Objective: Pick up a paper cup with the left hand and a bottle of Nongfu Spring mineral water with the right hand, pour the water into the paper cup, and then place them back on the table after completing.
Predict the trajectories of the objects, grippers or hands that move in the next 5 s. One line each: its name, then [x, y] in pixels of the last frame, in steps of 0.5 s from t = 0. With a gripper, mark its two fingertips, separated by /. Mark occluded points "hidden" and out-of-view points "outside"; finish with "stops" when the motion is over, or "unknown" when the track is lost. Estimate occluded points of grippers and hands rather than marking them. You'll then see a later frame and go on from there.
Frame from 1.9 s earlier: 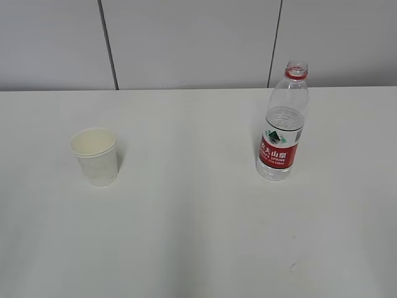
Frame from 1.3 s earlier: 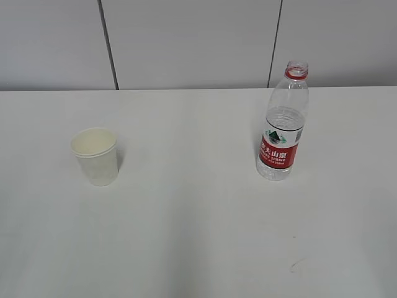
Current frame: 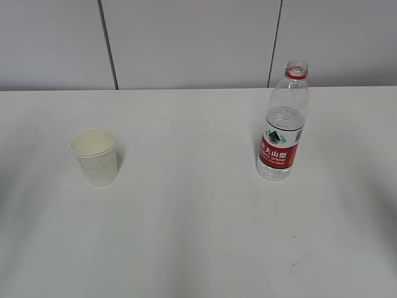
robot's left gripper: outside outside outside/[20, 154] [30, 187]/[53, 193] [43, 179]/[66, 186] [69, 167]/[98, 178] [96, 155]/[122, 163] [100, 155]/[117, 161] stops
robot's right gripper: outside outside [393, 67]/outside [391, 66]/outside [395, 54]/outside [396, 52]/outside outside [364, 67]/[396, 61] [344, 110]/[374, 103] [313, 132]/[338, 126] [309, 139]/[333, 133]

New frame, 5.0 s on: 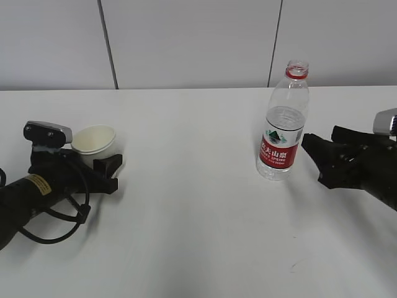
white paper cup: [97, 154] [97, 154] [97, 154] [97, 154] [100, 155] [114, 159] [138, 167] [164, 165] [181, 156] [187, 161] [189, 165]
clear water bottle with red label: [283, 124] [283, 124] [283, 124] [283, 122] [284, 121] [278, 119] [267, 116] [256, 113] [250, 117] stops
robot's left gripper: [100, 155]/[117, 160] [100, 155]/[117, 160] [100, 155]/[117, 160] [100, 155]/[117, 160] [100, 155]/[117, 160] [112, 160]/[128, 167] [138, 169]/[152, 180] [171, 167]/[184, 179] [187, 155]/[201, 168] [194, 163]/[208, 177] [197, 166]/[210, 181]
robot's right gripper: [309, 139]/[333, 133] [300, 154]/[332, 146] [286, 148]/[316, 140] [268, 141]/[295, 134] [257, 138]/[280, 132] [261, 137]/[277, 133] [255, 143]/[271, 131] [245, 134]/[259, 117] [247, 132]/[256, 112] [251, 123]/[259, 101] [253, 119]/[258, 97]

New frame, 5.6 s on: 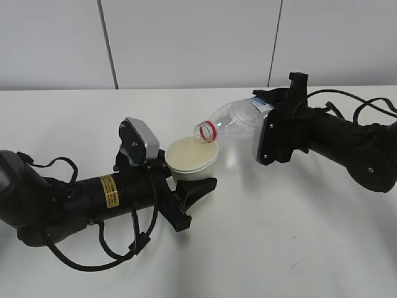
clear water bottle with red label: [247, 116] [247, 112] [247, 111] [247, 110] [248, 108] [248, 106] [248, 106] [249, 105] stops
robot's right gripper: [255, 115]/[259, 93] [255, 107]/[259, 85] [257, 106]/[260, 85] [257, 106]/[259, 84] [257, 101]/[260, 79] [258, 99]/[261, 78] stops

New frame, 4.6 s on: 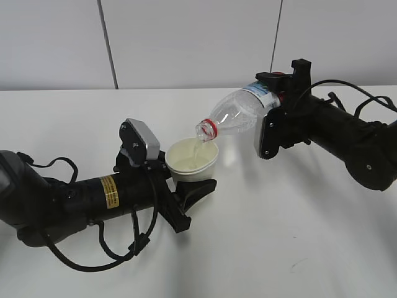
white paper cup: [192, 169] [192, 169] [192, 169] [190, 167] [187, 163] [184, 158] [170, 148] [133, 135] [104, 134] [93, 139] [92, 139]
clear water bottle with red label: [249, 104] [250, 103] [252, 100] [260, 90] [274, 77] [286, 67] [289, 79] stops
robot's left gripper: [198, 169]/[211, 184] [198, 169]/[211, 184] [198, 169]/[211, 184] [195, 166]/[208, 180] [193, 163]/[207, 177] [189, 158]/[203, 171] [176, 150]/[191, 160] [136, 138]/[152, 145] [98, 137]/[115, 142] [96, 140]/[112, 145] [93, 140]/[112, 145]
robot's right gripper: [260, 98]/[263, 77] [260, 98]/[264, 77] [259, 98]/[265, 76] [263, 94]/[276, 74] [262, 89]/[281, 77] [262, 87]/[282, 82] [268, 100]/[287, 97] stops

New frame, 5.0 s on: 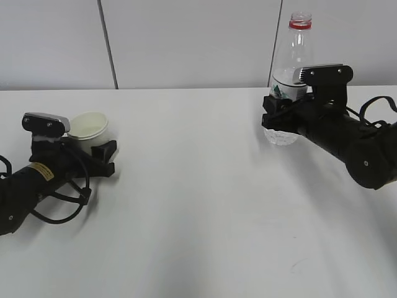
clear water bottle with red label: [290, 81] [290, 81] [289, 84] [286, 96] [283, 107] [282, 107] [277, 111] stops
robot's left gripper: [92, 141]/[112, 145] [88, 141]/[113, 147] [77, 157]/[103, 162] [63, 145]/[91, 151] [57, 149]/[86, 155] [57, 150]/[86, 155] [57, 150]/[86, 155] [57, 147]/[86, 153] [59, 148]/[88, 154] [47, 142]/[78, 149] [26, 118]/[60, 124]
robot's right gripper: [269, 102]/[288, 99] [269, 102]/[288, 99] [269, 104]/[288, 101] [266, 117]/[285, 114] [264, 125]/[283, 122] [263, 124]/[281, 121] [253, 122]/[280, 116] [255, 130]/[283, 124] [266, 135]/[295, 129] [282, 132]/[313, 125] [305, 113]/[339, 104]

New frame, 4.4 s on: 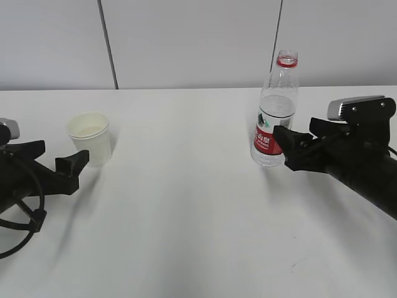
robot's left gripper: [51, 148]/[81, 155] [30, 119]/[64, 126] [1, 129]/[39, 133] outside outside outside outside outside outside stops
robot's right gripper: [279, 131]/[310, 125] [300, 120]/[333, 111] [328, 118]/[366, 113] [357, 146]/outside [369, 162]/outside [373, 161]/outside outside outside outside outside outside

